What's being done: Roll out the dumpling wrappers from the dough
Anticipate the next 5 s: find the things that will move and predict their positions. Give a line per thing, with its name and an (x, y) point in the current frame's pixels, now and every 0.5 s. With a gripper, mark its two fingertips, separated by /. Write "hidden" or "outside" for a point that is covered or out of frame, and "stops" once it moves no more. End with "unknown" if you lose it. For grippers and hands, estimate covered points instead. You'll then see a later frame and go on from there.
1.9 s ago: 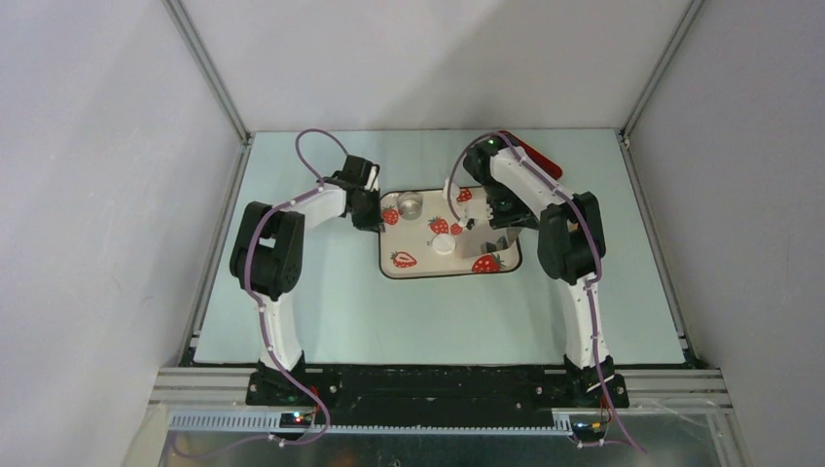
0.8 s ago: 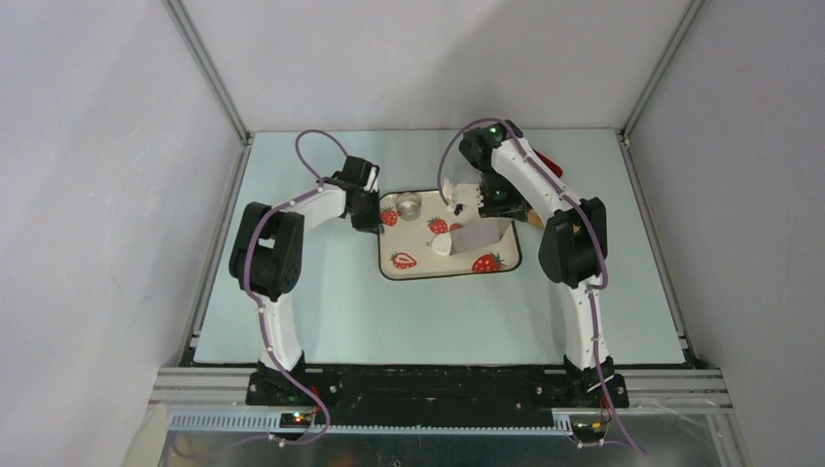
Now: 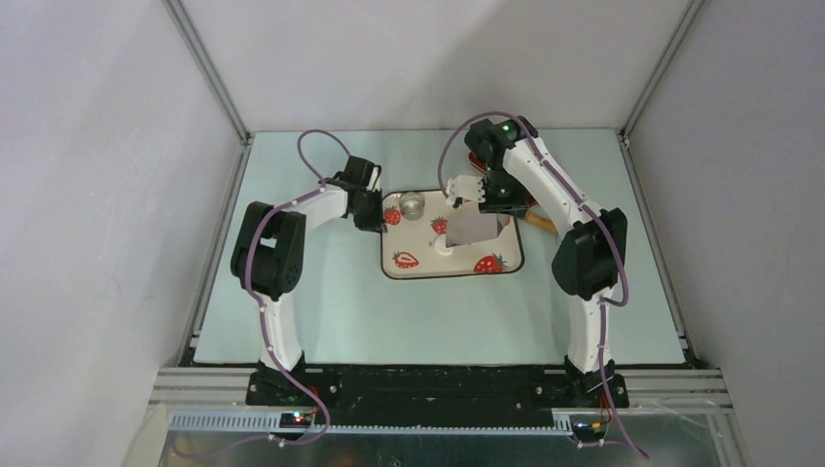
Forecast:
metal spatula with wooden handle: (483, 221) (505, 238) (493, 249) (491, 240) (490, 232) (499, 238) (503, 249) (488, 244) (484, 244) stops
robot's right gripper: (524, 215)/(523, 208) (542, 234)/(542, 227) (526, 250)/(528, 244) (522, 256)/(525, 250) (510, 235)/(513, 228) (536, 245)/(539, 237) (532, 253)/(533, 246) (517, 248)/(518, 241) (509, 246)/(511, 239) (505, 245)/(508, 238) (502, 242)/(504, 235)

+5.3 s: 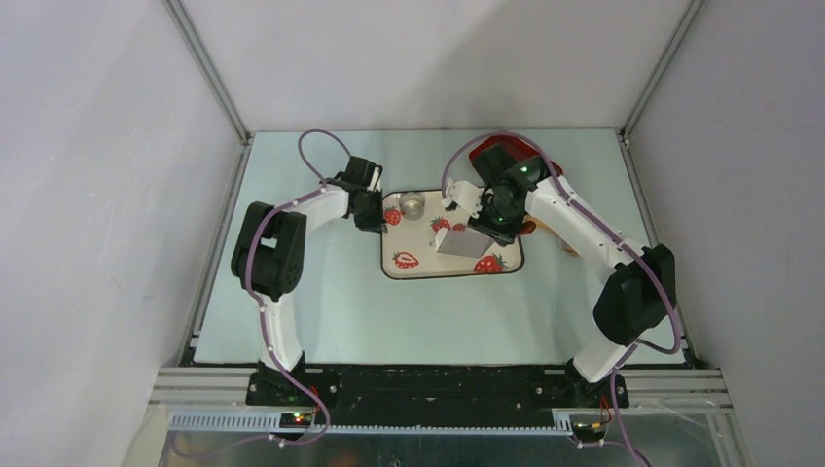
metal spatula with wooden handle: (480, 240) (488, 244) (495, 248) (486, 245) (485, 246) (483, 249) (488, 254) (491, 252) (483, 256) (480, 255) (474, 233)
robot's right gripper: (502, 242)/(504, 234) (503, 233)/(506, 225) (520, 253)/(522, 245) (512, 253)/(515, 246) (509, 255)/(512, 248) (508, 256)/(511, 249) (516, 261)/(518, 253) (518, 261)/(520, 254) (511, 266)/(513, 259) (507, 266)/(511, 259) (496, 245)/(500, 238)

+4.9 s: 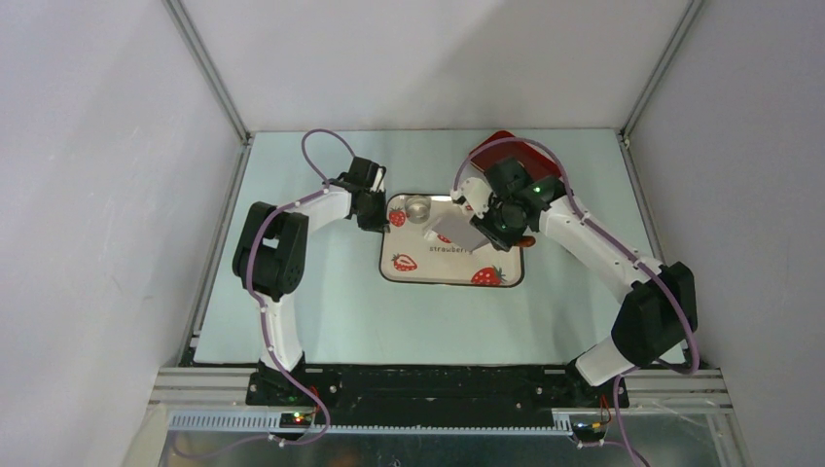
metal spatula with wooden handle: (473, 233) (481, 227) (478, 227) (468, 238) (464, 240) (475, 207) (473, 236) (472, 248) (470, 242) (463, 239) (460, 242)
round white dough wrapper: (432, 232) (432, 231) (432, 231) (430, 230) (427, 229) (422, 226) (420, 226) (420, 226) (420, 226) (414, 227) (406, 230)
robot's right gripper: (497, 246)/(501, 239) (504, 239)/(508, 232) (503, 240)/(507, 233) (491, 254)/(495, 247) (487, 254)/(491, 248) (490, 217)/(495, 210) (496, 244)/(500, 237) (504, 260)/(506, 253) (502, 246)/(502, 238) (495, 243)/(496, 235) (487, 249)/(488, 242)

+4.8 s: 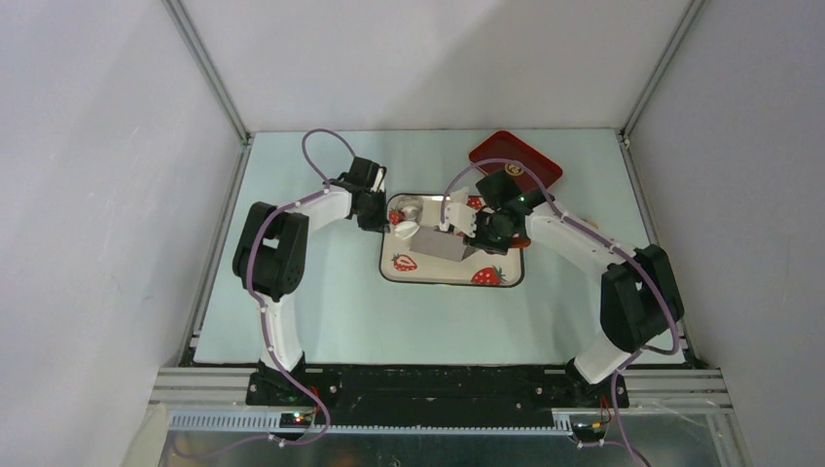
metal spatula with wooden handle: (458, 243) (465, 240) (464, 238) (453, 238) (447, 239) (444, 237) (443, 240) (443, 242) (442, 236) (441, 234) (442, 227)
round white dough wrapper: (406, 230) (405, 230) (404, 231) (403, 231) (402, 230) (401, 227) (402, 226) (407, 225) (407, 219) (407, 216) (409, 208)
robot's right gripper: (489, 250)/(490, 242) (489, 248)/(490, 240) (500, 243)/(501, 235) (484, 239)/(484, 232) (476, 241)/(476, 234) (471, 239)/(472, 232) (470, 245)/(471, 238) (473, 250)/(474, 243) (472, 246)/(474, 238) stops

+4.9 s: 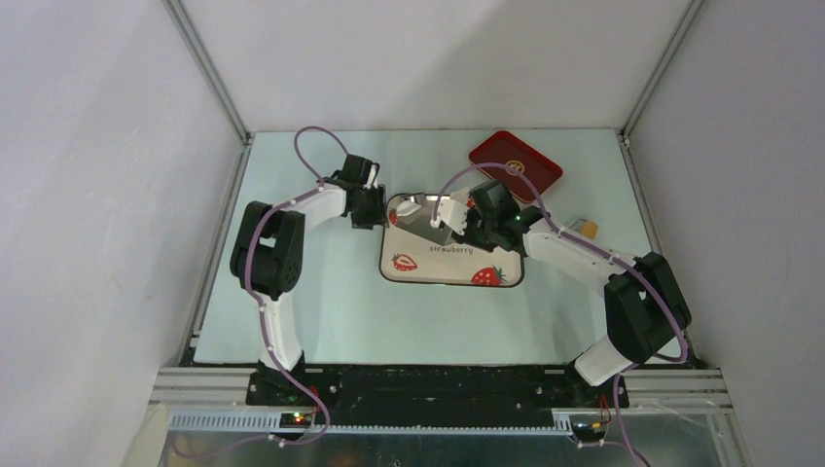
metal spatula with wooden handle: (442, 227) (444, 226) (445, 223) (466, 207) (503, 185) (522, 189) (535, 188) (538, 183) (533, 178) (531, 174) (540, 167)
round white dough wrapper: (409, 208) (411, 208) (411, 203) (434, 183) (474, 156) (494, 165) (511, 166) (514, 162) (511, 154) (519, 168) (520, 171)
robot's right gripper: (473, 240)/(475, 233) (476, 241)/(479, 233) (477, 239)/(479, 232) (482, 227)/(485, 219) (533, 200)/(537, 194) (552, 211)/(556, 206) (558, 201)/(563, 197) (559, 206)/(564, 203) (542, 198)/(546, 199) (536, 188)/(540, 192) (525, 187)/(528, 191)

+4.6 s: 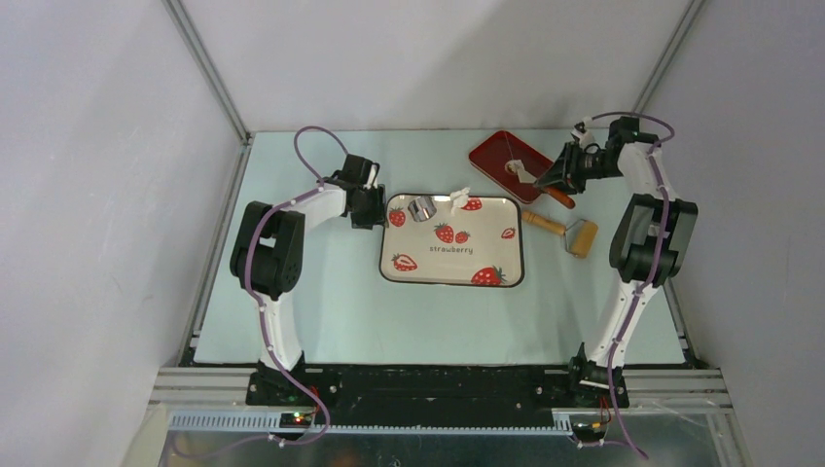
metal spatula with wooden handle: (530, 173) (544, 164) (554, 160) (543, 172) (533, 186) (534, 165) (526, 167) (527, 181) (520, 182) stops
robot's right gripper: (535, 186)/(538, 189) (530, 182)/(534, 186) (555, 182)/(563, 181) (548, 181)/(555, 178) (545, 207)/(551, 203) (545, 187)/(551, 183) (539, 185)/(545, 182) (537, 196)/(544, 193) (540, 196)/(544, 190) (543, 185)/(547, 179) (538, 195)/(542, 189)

